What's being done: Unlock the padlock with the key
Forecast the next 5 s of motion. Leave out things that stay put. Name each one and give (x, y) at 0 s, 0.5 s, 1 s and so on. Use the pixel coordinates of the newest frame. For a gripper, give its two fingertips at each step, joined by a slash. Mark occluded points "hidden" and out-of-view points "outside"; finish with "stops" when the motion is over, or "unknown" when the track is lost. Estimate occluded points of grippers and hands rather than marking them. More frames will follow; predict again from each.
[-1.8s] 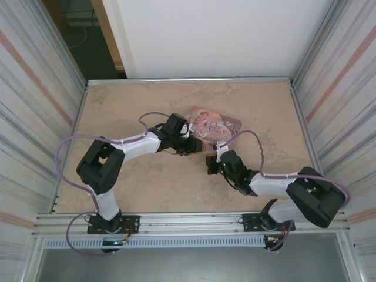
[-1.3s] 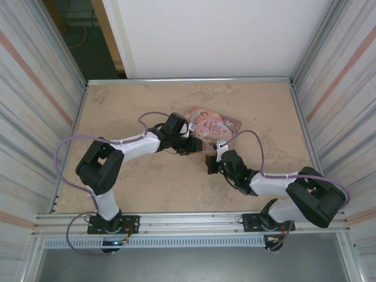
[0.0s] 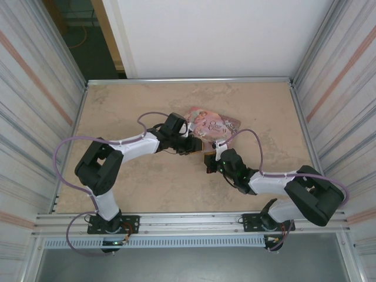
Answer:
pink illustrated tin box: (211, 129) (210, 127) (209, 126) (209, 125) (207, 123) (205, 122) (203, 123) stops
robot's left gripper: (200, 151)/(203, 150) (200, 148)/(203, 147) (199, 146)/(202, 145) (199, 146)/(202, 144) (200, 143)/(203, 142) (199, 141)/(202, 140) (198, 146)/(201, 145) (198, 150)/(204, 148) (187, 153)/(192, 150) (182, 150)/(187, 146) (187, 153)/(190, 149)
robot's right gripper: (205, 154)/(205, 154) (205, 151)/(205, 151) (204, 148)/(204, 148) (203, 147)/(204, 147) (203, 143)/(203, 143) (201, 141)/(201, 141) (201, 147)/(201, 147) (203, 149)/(203, 149) (203, 149)/(203, 149) (202, 150)/(202, 150) (201, 151)/(201, 151)

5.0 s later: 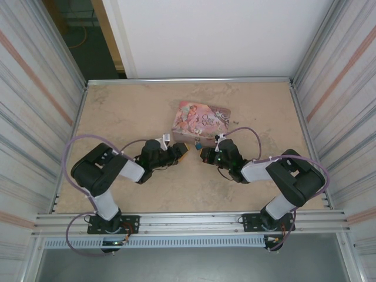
robot's left gripper: (187, 153)/(190, 149) (192, 150)/(194, 145) (195, 148)/(197, 144) (199, 148)/(200, 145) (199, 147)/(199, 145) (199, 147)/(200, 146) (199, 149)/(199, 148) stops
robot's right gripper: (201, 151)/(201, 151) (200, 151)/(200, 151) (200, 151)/(200, 151) (199, 150)/(199, 150) (199, 149)/(201, 150) (205, 148)/(213, 148) (203, 159)/(214, 147) (204, 163)/(209, 150) (202, 161)/(204, 153) (200, 159)/(202, 154) (198, 156)/(199, 153)

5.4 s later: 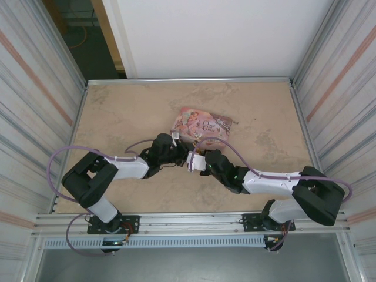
small blue padlock: (196, 147) (194, 146) (193, 147) (193, 148) (196, 151) (199, 151) stops
robot's left gripper: (198, 151)/(198, 150) (198, 150)/(199, 149) (196, 151)/(197, 150) (194, 155)/(197, 151) (180, 145)/(184, 141) (159, 143)/(165, 140) (152, 141)/(161, 138) (155, 139)/(164, 136) (164, 131)/(172, 128) (174, 123)/(182, 120) (180, 126)/(186, 124)
robot's right gripper: (199, 153)/(199, 153) (199, 152)/(199, 152) (197, 153)/(197, 153) (196, 156)/(196, 156) (199, 158)/(199, 158) (203, 157)/(203, 157) (205, 158)/(206, 158) (208, 158)/(208, 158) (209, 160)/(214, 160) (208, 153)/(224, 153) (213, 150)/(226, 151)

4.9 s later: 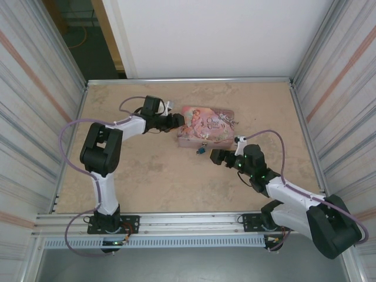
pink illustrated tin box: (206, 128) (204, 130) (201, 132) (199, 135) stops
robot's left gripper: (179, 126)/(186, 124) (179, 135)/(184, 133) (174, 143)/(180, 140) (168, 138)/(174, 135) (183, 134)/(187, 132) (188, 140)/(192, 139) stops
robot's right gripper: (211, 150)/(225, 151) (213, 146)/(224, 148) (210, 142)/(221, 142) (213, 149)/(224, 147) (208, 155)/(217, 152) (206, 155)/(213, 152) (203, 153)/(210, 150) (201, 153)/(206, 150) stops

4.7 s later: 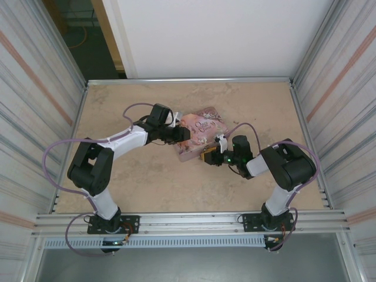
pink illustrated tin box: (199, 134) (198, 134) (199, 134) (200, 133) (197, 130) (194, 129) (191, 130) (189, 131) (187, 132) stops
small blue padlock: (203, 154) (203, 155) (205, 156) (207, 155) (206, 150) (206, 145) (211, 139) (216, 134) (221, 133) (225, 149) (228, 165)
small metal key: (200, 158) (200, 159) (202, 160) (204, 159) (203, 154) (203, 150) (208, 144) (213, 138) (218, 137) (224, 154) (227, 171)
robot's left gripper: (187, 139)/(191, 138) (187, 139)/(191, 138) (187, 139)/(191, 137) (188, 139)/(192, 138) (188, 139)/(192, 138) (188, 139)/(192, 138) (188, 139)/(191, 138) (186, 140)/(191, 139) (175, 138)/(181, 136) (151, 134)/(160, 132) (131, 135)/(146, 133)
robot's right gripper: (201, 154)/(204, 151) (203, 152)/(204, 152) (205, 152)/(205, 152) (209, 150)/(209, 150) (208, 146)/(208, 146) (208, 140)/(209, 140) (208, 137)/(208, 137) (216, 127)/(216, 127) (225, 126)/(225, 126) (230, 143)/(230, 143) (228, 161)/(228, 161)

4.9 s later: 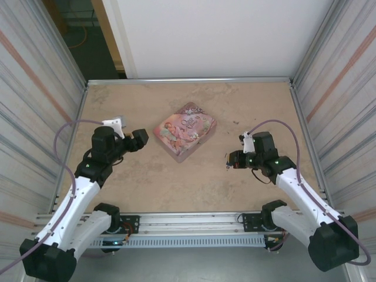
small blue padlock: (229, 162) (226, 175) (224, 184) (223, 186) stops
small metal key: (228, 168) (225, 181) (224, 189) (223, 192) stops
robot's left gripper: (132, 134)/(146, 132) (129, 135)/(146, 133) (129, 135)/(146, 133) (129, 135)/(146, 133) (129, 135)/(146, 133) (128, 135)/(144, 133) (118, 136)/(138, 133) (101, 137)/(124, 133) (96, 143)/(119, 137) (99, 149)/(120, 143) (99, 152)/(120, 146)
robot's right gripper: (229, 157)/(229, 157) (224, 172)/(224, 172) (222, 180)/(222, 180) (220, 182)/(221, 182) (219, 183)/(221, 183) (219, 177)/(225, 177) (225, 157)/(238, 157) (244, 136)/(263, 139) (255, 138)/(273, 144) (256, 141)/(274, 146) (253, 133)/(272, 136)

